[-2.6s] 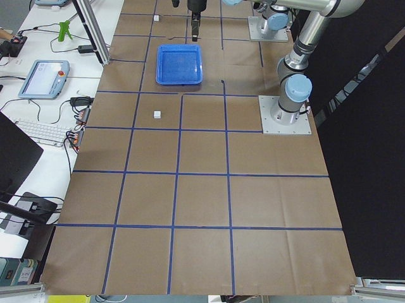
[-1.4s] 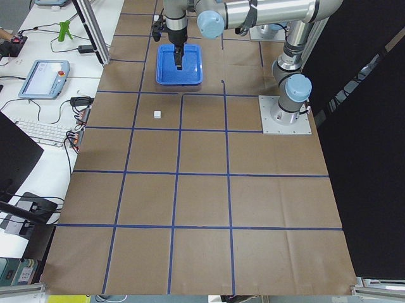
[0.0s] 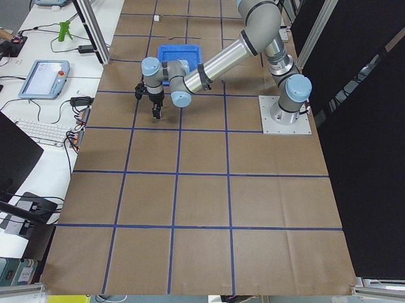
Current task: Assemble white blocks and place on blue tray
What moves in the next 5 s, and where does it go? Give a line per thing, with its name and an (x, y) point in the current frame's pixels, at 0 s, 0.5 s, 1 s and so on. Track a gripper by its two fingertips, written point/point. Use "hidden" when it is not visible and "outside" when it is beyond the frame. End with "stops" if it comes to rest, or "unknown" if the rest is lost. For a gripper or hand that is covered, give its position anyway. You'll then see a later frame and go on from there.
small white block: (157, 114) (156, 114) (164, 92) (173, 69) (179, 62) (182, 63) (183, 65) stops
small white block: (156, 18) (156, 18) (156, 18) (156, 18) (156, 18) (156, 17) (155, 15) (155, 12) (160, 12) (167, 13) (172, 25)
robot's left gripper: (159, 118)/(161, 106) (158, 115)/(159, 110) (157, 102)/(159, 98) (170, 71)/(174, 68) (177, 63)/(183, 62) (181, 65)/(186, 66) (182, 69)/(188, 69) (177, 64)/(190, 65) (178, 49)/(194, 48) (189, 35)/(206, 31) (191, 38)/(201, 29)
robot's right gripper: outside outside outside (160, 9)/(148, 8) (162, 17)/(150, 16) (163, 18)/(151, 17) (160, 19)/(155, 19) (159, 16)/(154, 15) (161, 8)/(156, 8) (170, 12)/(165, 12) (176, 26)/(171, 26)

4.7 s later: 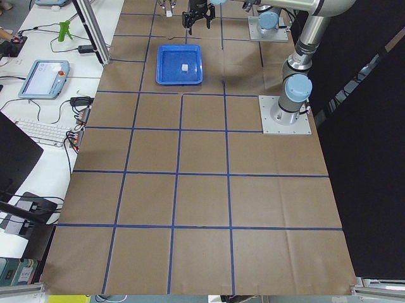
small white block: (169, 13) (173, 30) (176, 47) (179, 56) (181, 60) (183, 62) stops
robot's left gripper: (191, 35)/(207, 29) (190, 40)/(196, 29) (189, 41)/(190, 29) (188, 45)/(189, 32) stops
robot's right gripper: (173, 15)/(168, 15) (178, 32)/(172, 32) (182, 51)/(176, 50) (183, 59)/(178, 58) (186, 62)/(180, 61) (187, 63)/(182, 63) stops

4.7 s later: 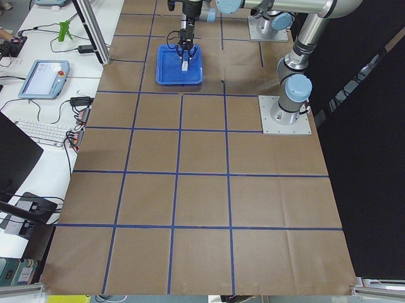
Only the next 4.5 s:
robot's right gripper: (189, 65)/(184, 64) (189, 65)/(183, 65) (192, 64)/(180, 62) (186, 59)/(172, 57) (177, 47)/(163, 44) (179, 25)/(167, 21) (183, 2)/outside outside stops

